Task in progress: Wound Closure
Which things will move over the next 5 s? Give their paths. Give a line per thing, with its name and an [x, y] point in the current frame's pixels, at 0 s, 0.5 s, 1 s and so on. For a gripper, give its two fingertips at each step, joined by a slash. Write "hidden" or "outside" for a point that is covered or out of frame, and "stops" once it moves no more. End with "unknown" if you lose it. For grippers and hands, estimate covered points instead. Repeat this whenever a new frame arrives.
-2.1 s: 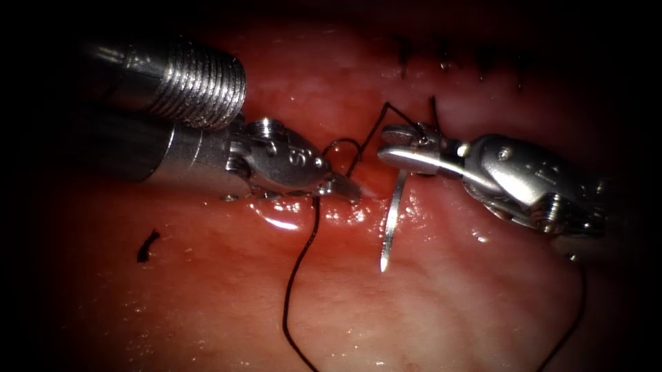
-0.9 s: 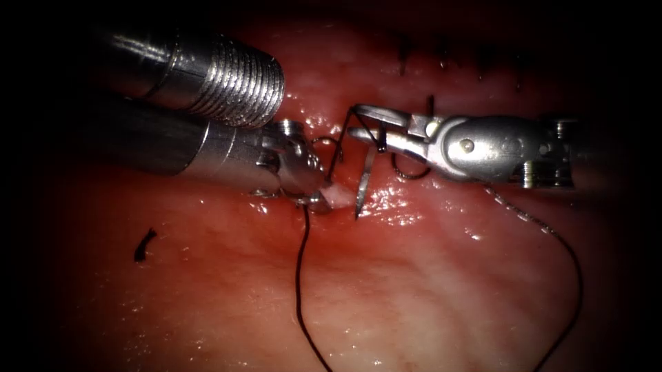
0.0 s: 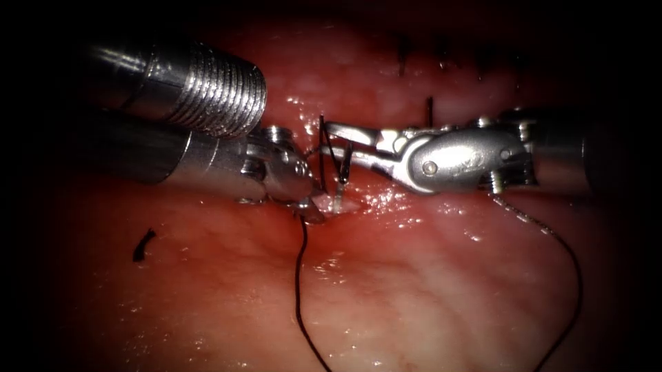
curved suture needle: [342, 186] [353, 191] [352, 191] [352, 190] [352, 190] [352, 189] [352, 187] [351, 187] [351, 188] [355, 181] [355, 177]
left gripper: [325, 214]/[318, 222] [320, 205]/[321, 231] [321, 223]/[322, 246] [322, 240]/[323, 261] [324, 258]/[325, 276] [330, 260]/[330, 275] [336, 261]/[336, 274] [340, 263]/[340, 275] [338, 266]/[338, 278] [340, 266]/[340, 279] [343, 271]/[342, 282]
right gripper: [324, 127]/[321, 150] [335, 135]/[333, 156] [336, 133]/[333, 154] [337, 131]/[334, 153] [338, 129]/[334, 151] [339, 124]/[335, 146] [340, 120]/[336, 141] [338, 120]/[334, 140] [329, 131]/[327, 149] [335, 125]/[334, 140] [334, 129]/[332, 143]

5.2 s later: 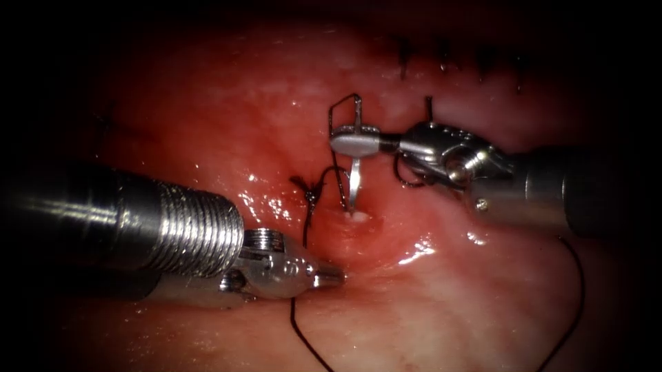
curved suture needle: [355, 176] [352, 187] [350, 204] [347, 231] [349, 239] [355, 200] [353, 186] [354, 195] [364, 230] [364, 234] [340, 212]
black suture thread: [383, 258] [382, 263] [380, 271] [378, 279] [378, 276] [380, 262] [379, 260] [379, 261] [381, 265] [385, 267] [386, 263]
left gripper: [344, 273]/[343, 283] [341, 280]/[339, 289] [334, 289]/[332, 298] [330, 290]/[328, 299] [328, 275]/[327, 287] [342, 246]/[338, 282] [377, 225]/[369, 284] [389, 230]/[389, 265] [397, 258]/[401, 282] [386, 271]/[385, 303] [352, 274]/[344, 320]
right gripper: [334, 131]/[331, 144] [329, 146]/[326, 157] [324, 164]/[321, 175] [318, 196]/[314, 206] [333, 212]/[331, 225] [381, 178]/[383, 197] [401, 169]/[405, 189] [398, 172]/[401, 190] [401, 172]/[405, 190] [413, 165]/[411, 193] [381, 172]/[370, 223]

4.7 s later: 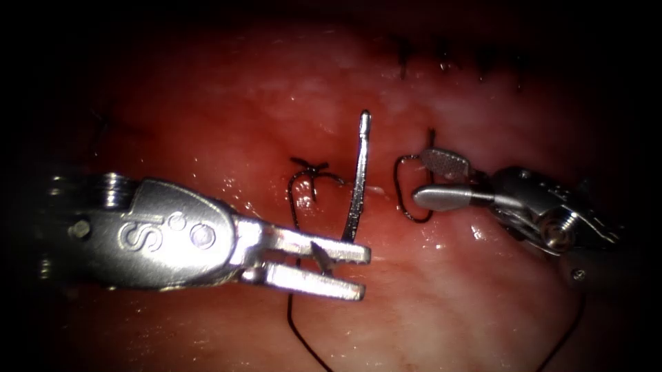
curved suture needle: [355, 205] [329, 222] [301, 247] [275, 234] [235, 200] [194, 167] hidden hidden hidden hidden hidden
black suture thread: [385, 265] [387, 263] [388, 264] [393, 257] [393, 239] [393, 221] [392, 211] [390, 204] [389, 196] stops
left gripper: [369, 254]/[364, 292] [340, 286]/[331, 335] [311, 299]/[302, 349] [282, 271]/[276, 315] [225, 256]/[217, 308] [169, 241]/[158, 301] outside outside outside outside outside
right gripper: [422, 156]/[413, 196] [358, 183]/[349, 228] [325, 205]/[323, 212] [329, 210]/[327, 219] [309, 236]/[307, 249] [289, 262]/[286, 278] [309, 242]/[305, 272] [339, 209]/[334, 257] [368, 177]/[363, 242] [367, 176]/[363, 222] [366, 175]/[362, 203]

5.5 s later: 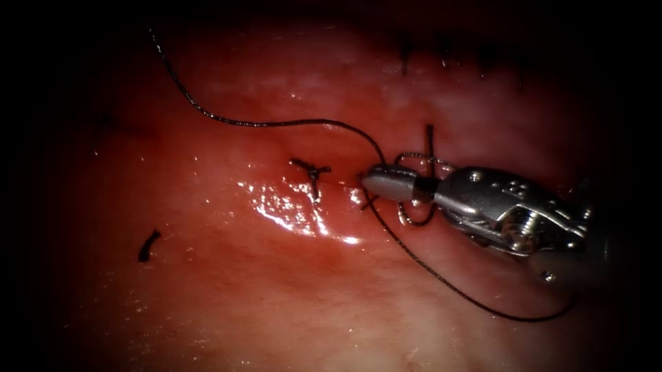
curved suture needle: hidden [148, 188] [126, 135] hidden hidden hidden hidden hidden hidden hidden hidden
black suture thread: [383, 196] [353, 220] [338, 220] [347, 207] [361, 192] [373, 182] [374, 192] [327, 226] [313, 243] [316, 246] [317, 247]
left gripper: outside [148, 254]/[151, 295] [119, 192]/[121, 234] outside outside outside outside [116, 56]/[121, 84] [120, 65]/[125, 94] [127, 74]/[132, 103] [133, 79]/[138, 107]
right gripper: [365, 175]/[362, 183] [332, 287]/[327, 302] [325, 274]/[302, 356] [340, 234]/[313, 323] [358, 198]/[332, 273] [370, 189]/[349, 246] [358, 295]/[355, 306] outside outside outside outside

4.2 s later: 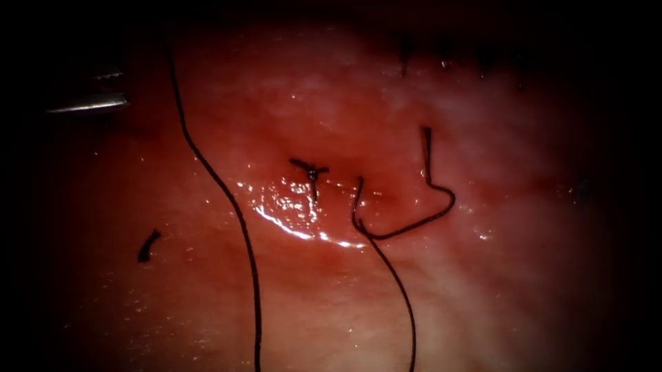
black suture thread: [316, 246] [317, 247] [318, 248] [319, 248] [319, 248] [319, 248] [319, 248] [317, 244] [326, 230] [334, 226] [332, 227]
left gripper: [123, 71]/[128, 100] [129, 76]/[134, 105] [135, 81]/[140, 109] [138, 85]/[143, 112] [137, 87]/[142, 114] [137, 87]/[142, 114] [137, 87]/[141, 115] [137, 88]/[141, 115] [137, 88]/[141, 116] [136, 88]/[140, 117] [119, 93]/[122, 122]
right gripper: outside outside outside [411, 215]/[401, 278] [373, 216]/[365, 275] [395, 205]/[388, 259] [366, 219]/[359, 273] [352, 256]/[348, 292] [349, 300]/[348, 309] outside outside

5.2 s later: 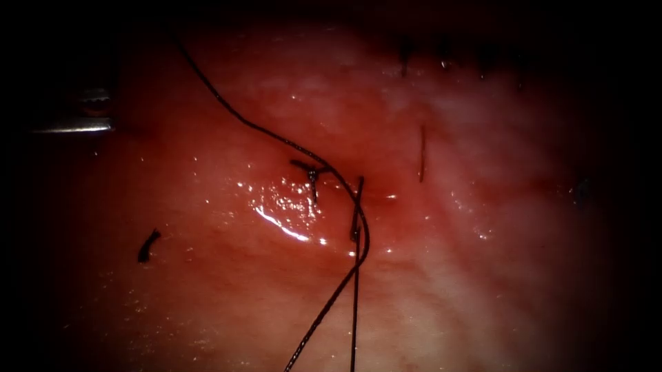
black suture thread: [331, 227] [335, 227] [334, 229] [336, 236] [330, 238] [332, 238] [337, 238] stops
left gripper: [109, 95]/[111, 124] outside outside outside outside outside outside [95, 105]/[95, 133] [95, 106]/[95, 134] [95, 106]/[95, 134] [98, 110]/[98, 138]
right gripper: outside outside outside outside outside outside outside [393, 115]/[373, 174] [391, 125]/[378, 165] [390, 135]/[383, 157] [388, 127]/[385, 138]

